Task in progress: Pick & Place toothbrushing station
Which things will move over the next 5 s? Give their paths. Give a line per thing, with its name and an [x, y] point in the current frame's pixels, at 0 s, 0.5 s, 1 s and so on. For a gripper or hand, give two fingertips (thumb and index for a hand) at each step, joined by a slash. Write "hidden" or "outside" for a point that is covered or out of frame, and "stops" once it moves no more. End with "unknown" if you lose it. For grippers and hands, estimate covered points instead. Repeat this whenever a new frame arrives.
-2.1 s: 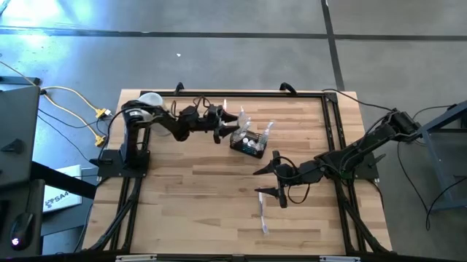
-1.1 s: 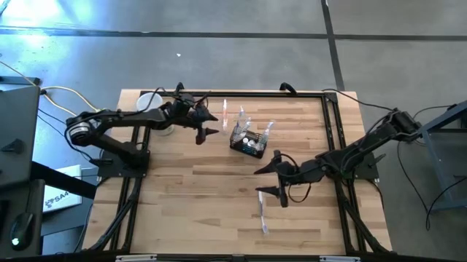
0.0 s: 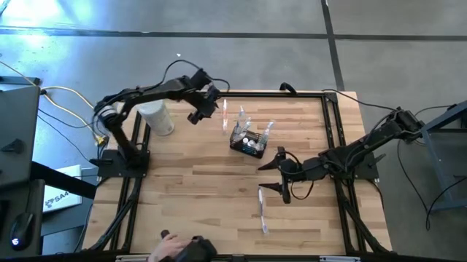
wrapped pink toothbrush: [225, 117] [225, 117] [225, 117] [223, 117] [220, 117] [220, 118] [220, 118] [219, 118] [217, 119] [211, 116] [212, 121]
hand on the right: [176, 235]/[190, 242] [196, 223]/[213, 234] [198, 221]/[216, 232] [194, 224]/[212, 233] [186, 231]/[206, 237] [185, 239]/[203, 242] [183, 242]/[203, 247] [182, 245]/[201, 249] [182, 249]/[199, 252] [172, 260]/[187, 259] outside
robot's left gripper: [217, 108]/[210, 118] [228, 108]/[219, 115] [227, 111]/[218, 117] [224, 115]/[216, 121] [216, 121]/[209, 126] [213, 125]/[212, 126] [215, 125]/[214, 127] [216, 125]/[215, 127] [213, 124]/[213, 125] [208, 118]/[208, 118] [209, 118]/[209, 119]

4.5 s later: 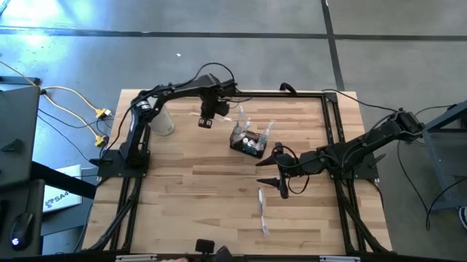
wrapped pink toothbrush: [211, 116] [212, 121] [217, 124] [223, 127] [229, 129] [233, 130] [235, 129] [236, 132] [236, 132] [237, 132] [240, 130]
robot's left gripper: [208, 118]/[208, 118] [209, 118]/[209, 119] [218, 132]/[217, 133] [224, 132]/[224, 133] [233, 131]/[233, 132] [236, 132]/[236, 133] [237, 132]/[237, 132] [238, 138]/[238, 138] [238, 137]/[238, 139] [237, 136]/[237, 138] [242, 132]/[243, 139]
robot's right gripper: [256, 180]/[256, 166] [258, 184]/[257, 170] [262, 196]/[259, 181] [261, 189]/[259, 174] stops

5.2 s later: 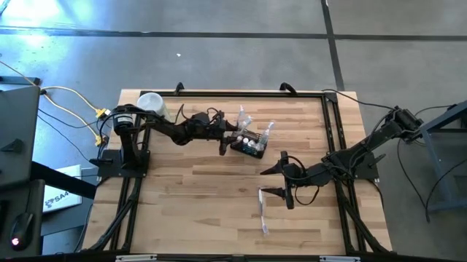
robot's left gripper: [242, 132]/[242, 140] [242, 133]/[243, 140] [243, 131]/[243, 139] [243, 132]/[243, 140] [241, 132]/[241, 140] [239, 129]/[239, 137] [230, 116]/[232, 125] [212, 137]/[212, 146] [210, 157]/[208, 167] [206, 171]/[203, 180] [205, 178]/[200, 187]
robot's right gripper: [261, 189]/[260, 175] [261, 189]/[260, 175] [261, 189]/[260, 175] [261, 189]/[260, 175] [261, 190]/[260, 175] [261, 190]/[260, 175] [263, 193]/[261, 179] [273, 207]/[270, 194] [265, 220]/[263, 207] [256, 210]/[264, 201] [259, 207]/[269, 201]

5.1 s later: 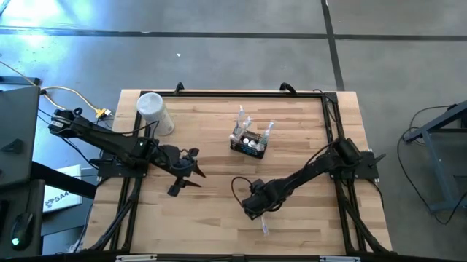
wrapped purple toothbrush: [263, 211] [268, 207] hidden hidden [245, 166] [241, 165] [236, 165] [230, 164] [228, 162] [225, 161] [220, 160]
robot's left gripper: [205, 178]/[201, 187] [204, 178]/[200, 187] [207, 178]/[204, 187] [218, 173]/[216, 182] [220, 173]/[217, 181] [222, 173]/[219, 181] [221, 178]/[218, 186] [220, 180]/[218, 186] [220, 180]/[219, 181] [219, 168]/[219, 169] [217, 164]/[217, 165]
robot's right gripper: [259, 206]/[269, 200] [268, 202]/[269, 201] [273, 191]/[273, 190] [251, 178]/[251, 177] [241, 167]/[241, 167] [231, 174]/[231, 173] [224, 168]/[224, 168] [222, 170]/[221, 169] [223, 172]/[220, 170] [235, 178]/[234, 175] [261, 160]/[268, 152]

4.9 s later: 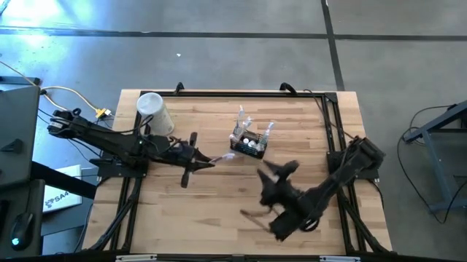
wrapped purple toothbrush: [218, 160] [222, 161] [222, 162] [223, 164] [223, 166] [251, 157] [279, 146] [268, 139] [260, 136] [256, 135] [251, 135]
robot's left gripper: [216, 163]/[216, 165] [220, 164]/[220, 166] [220, 166]/[220, 168] [220, 167]/[219, 168] [220, 166]/[219, 169] [221, 157]/[219, 172] [221, 154]/[219, 170] stops
robot's right gripper: [257, 168]/[261, 161] [247, 163]/[253, 153] [225, 173]/[228, 161] [221, 167]/[223, 158] [223, 166]/[223, 165] [251, 159]/[251, 158] [270, 145]/[271, 145] [264, 141]/[264, 141] [261, 144]/[261, 143] [258, 146]/[258, 145] [257, 151]/[259, 148]

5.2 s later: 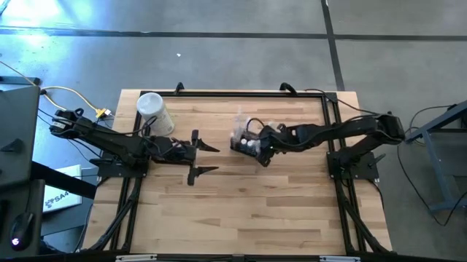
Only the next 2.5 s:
wrapped purple toothbrush: [249, 135] [245, 134] [240, 133] stops
hand on the left: outside outside [0, 251]/[2, 237] [1, 245]/[11, 225] stops
robot's left gripper: [220, 152]/[220, 168] [220, 150]/[219, 166] [206, 137]/[208, 151] [186, 145]/[186, 145] [189, 159]/[189, 159] [184, 163]/[184, 163]
robot's right gripper: [259, 149]/[262, 145] [263, 143]/[266, 139] [284, 137]/[284, 137] [290, 142]/[290, 142] [284, 153]/[284, 153] [284, 156]/[284, 156]

